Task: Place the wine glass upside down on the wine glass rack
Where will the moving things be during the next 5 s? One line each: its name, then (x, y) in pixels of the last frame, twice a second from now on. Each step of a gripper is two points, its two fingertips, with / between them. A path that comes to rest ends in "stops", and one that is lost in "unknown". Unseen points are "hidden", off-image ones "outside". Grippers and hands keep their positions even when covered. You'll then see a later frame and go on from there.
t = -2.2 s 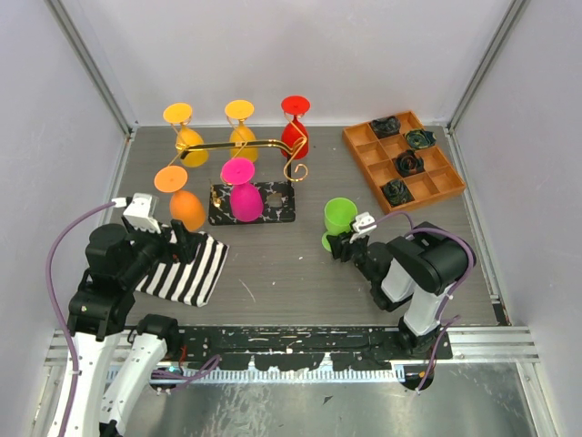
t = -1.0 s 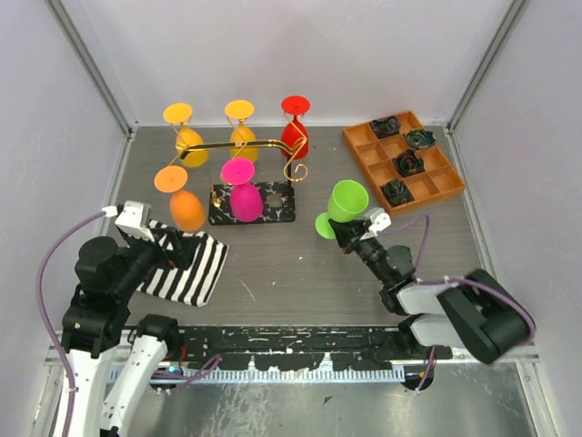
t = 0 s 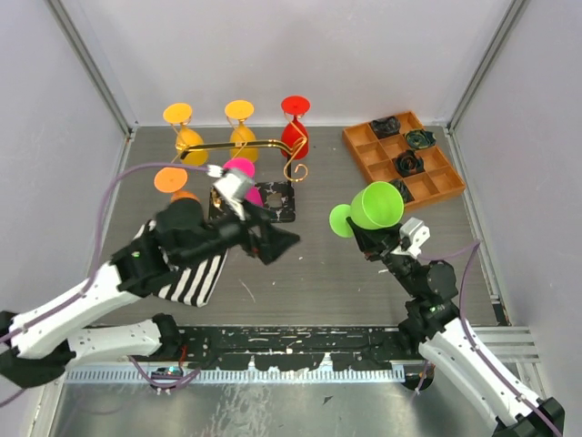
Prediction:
green wine glass: (373, 208) (394, 210) (399, 211) (393, 216) (377, 220) (332, 218) (287, 215) (285, 228) (294, 241) (305, 243) (308, 244)
robot's left gripper: (275, 213)/(298, 233) (316, 200)/(338, 211) (342, 199)/(353, 205) (351, 200)/(351, 200) (325, 191)/(325, 191) (265, 180)/(265, 180) (236, 183)/(236, 183) (238, 195)/(238, 195) (268, 206)/(268, 206) (282, 202)/(282, 202) (286, 202)/(286, 202)
robot's right gripper: (348, 216)/(352, 213) (360, 207)/(364, 204) (360, 204)/(363, 201) (359, 205)/(363, 201) (342, 219)/(361, 198) (339, 217)/(359, 209) (328, 246)/(356, 246) (332, 230)/(360, 222) (318, 226)/(333, 210) (301, 223)/(313, 210) (290, 223)/(301, 213)

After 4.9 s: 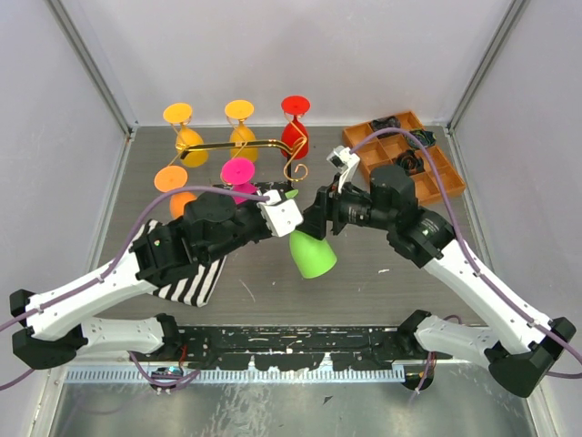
green wine glass: (308, 244) (308, 244) (308, 245) (307, 245) (307, 245) (307, 244) (312, 238) (318, 231) (329, 222) (327, 203) (324, 189)
robot's left gripper: (285, 202)/(285, 202) (286, 203)/(286, 203) (286, 203)/(286, 203) (286, 203)/(286, 203) (285, 204)/(285, 204) (283, 202)/(285, 205) (277, 194)/(285, 207) (258, 169)/(275, 188) (227, 134)/(250, 145) (231, 145)/(252, 156) (229, 150)/(250, 160)
robot's right gripper: (292, 223)/(304, 213) (287, 227)/(296, 218) (287, 226)/(294, 219) (285, 226)/(292, 219) (285, 222)/(289, 219) (285, 221)/(288, 219) (290, 217)/(293, 215) (311, 207)/(315, 205) (324, 201)/(329, 199) (324, 183)/(328, 180) (323, 168)/(326, 165)

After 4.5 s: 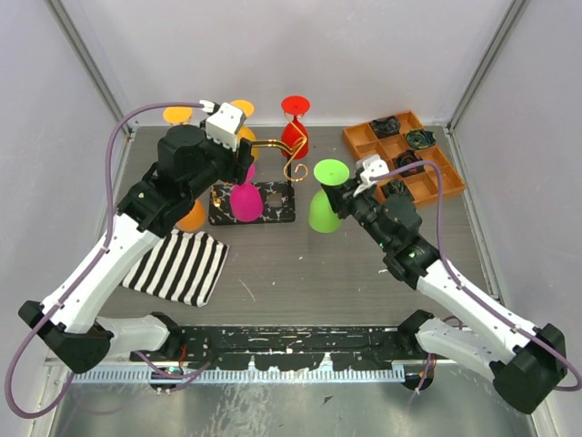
green wine glass: (327, 201) (323, 188) (316, 182) (309, 183) (305, 181) (301, 182) (298, 182) (296, 184) (295, 187) (294, 189) (293, 193)
robot's right gripper: (325, 181)/(329, 179) (322, 168)/(326, 165) (310, 168)/(313, 164) (303, 168)/(305, 165) (297, 167)/(299, 163) (293, 170)/(294, 166) (289, 171)/(291, 167) (288, 175)/(290, 169) (288, 180)/(291, 172) stops

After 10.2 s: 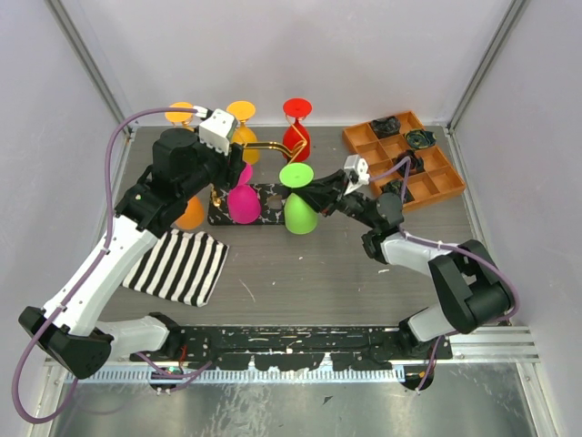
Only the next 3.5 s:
robot's left gripper: (225, 153)/(245, 162) (225, 153)/(245, 162) (225, 152)/(244, 162) (217, 151)/(242, 162) (193, 146)/(229, 159) (146, 206)/(182, 209) (144, 237)/(178, 235) (144, 238)/(179, 236)
robot's right gripper: (294, 187)/(296, 183) (297, 182)/(299, 178) (295, 186)/(301, 177) (299, 191)/(314, 173) (322, 205)/(347, 189) (363, 204)/(396, 202) (370, 223)/(403, 222) (370, 224)/(403, 222)

